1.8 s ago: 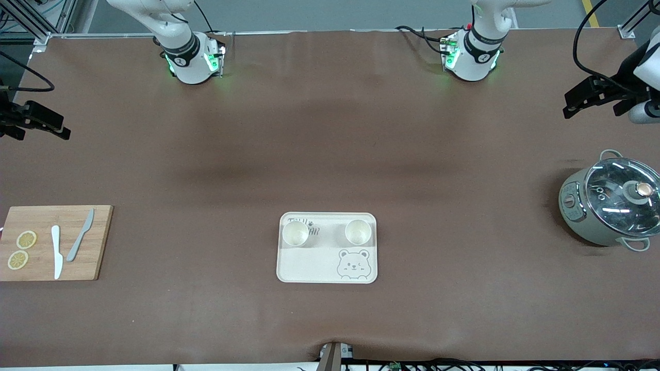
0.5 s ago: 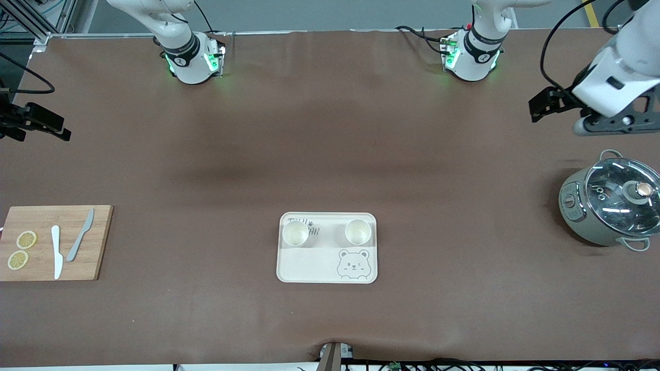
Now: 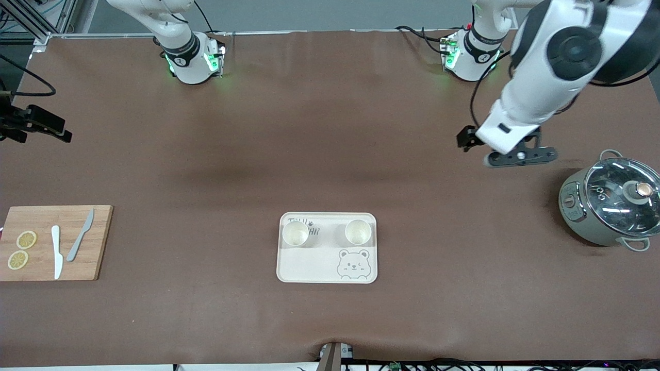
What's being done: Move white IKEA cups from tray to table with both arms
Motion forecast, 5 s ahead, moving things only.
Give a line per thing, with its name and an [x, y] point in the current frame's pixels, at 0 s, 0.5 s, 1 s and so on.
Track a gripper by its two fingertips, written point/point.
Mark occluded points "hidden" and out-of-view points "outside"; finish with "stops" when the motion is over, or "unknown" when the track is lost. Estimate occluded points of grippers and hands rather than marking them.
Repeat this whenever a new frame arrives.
white cup: [358, 232] [358, 232] [358, 232] [358, 232] [358, 232] [358, 233] [358, 234] [366, 241] [418, 256] [459, 249] [482, 240]
robot's left gripper: [464, 149]/[502, 146] [410, 176]/[441, 169] [372, 210]/[400, 200] [359, 227]/[383, 218] [360, 234]/[378, 227] [366, 231]/[368, 230] [366, 231]/[367, 231] [371, 237]/[372, 237] [429, 250]/[430, 249] [484, 242]/[485, 241] [491, 234]/[492, 233]
robot's right gripper: [28, 139]/[70, 139] [39, 154]/[79, 154] [61, 169]/[101, 166] [77, 184]/[115, 181] [89, 191]/[124, 190] [126, 205]/[159, 209] [171, 215]/[200, 225] [226, 222]/[250, 237] [267, 221]/[289, 236] [277, 218]/[293, 230] [290, 224]/[290, 225]

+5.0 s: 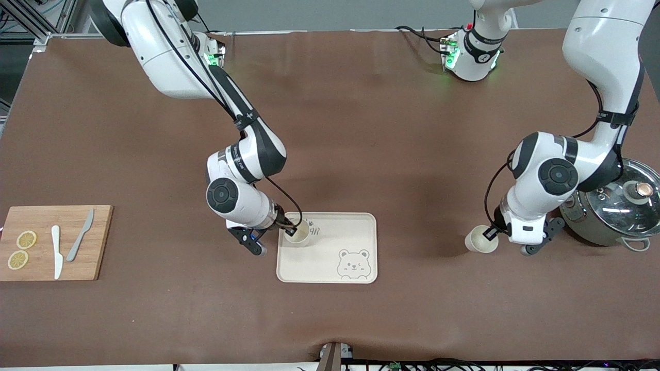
white cup: [296, 233] [273, 235] [209, 225] [177, 205] [145, 185] stops
white cup: [482, 239] [486, 229] [488, 227] [487, 224] stops
robot's left gripper: [491, 233]/[491, 232] [495, 222]/[495, 221] [497, 220]/[497, 220] [494, 218]/[494, 217] [491, 225]/[501, 216] [497, 244]/[518, 224] [504, 251]/[528, 232] [520, 251]/[547, 232] [530, 251]/[559, 231] [542, 248]/[571, 226] [540, 227]/[574, 207]
robot's right gripper: [290, 225]/[290, 225] [268, 229]/[269, 229] [196, 219]/[196, 220] [145, 190]/[146, 191] [130, 182]/[131, 182] [134, 179]/[134, 179] [135, 180]/[139, 180] [121, 179]/[141, 180] [80, 197]/[110, 195] [65, 209]/[103, 201] [41, 153]/[84, 144]

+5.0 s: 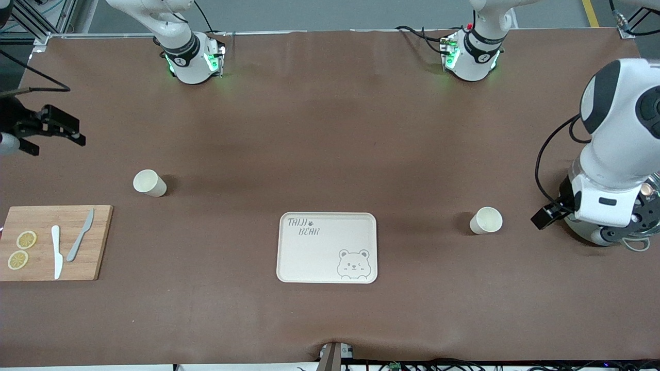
robot's left gripper: [541, 225]/[575, 205] [545, 192]/[585, 177] [549, 178]/[589, 163] [549, 177]/[589, 163] [545, 170]/[586, 157] [554, 135]/[598, 126] [542, 126]/[587, 122] [544, 115]/[589, 114] [547, 113]/[592, 112] [554, 113]/[599, 111] [564, 107]/[610, 105]
robot's right gripper: [41, 151]/[84, 142] [42, 143]/[84, 141] [34, 141]/[77, 140] [24, 140]/[68, 138] [11, 138]/[57, 136] [9, 133]/[55, 132] stops

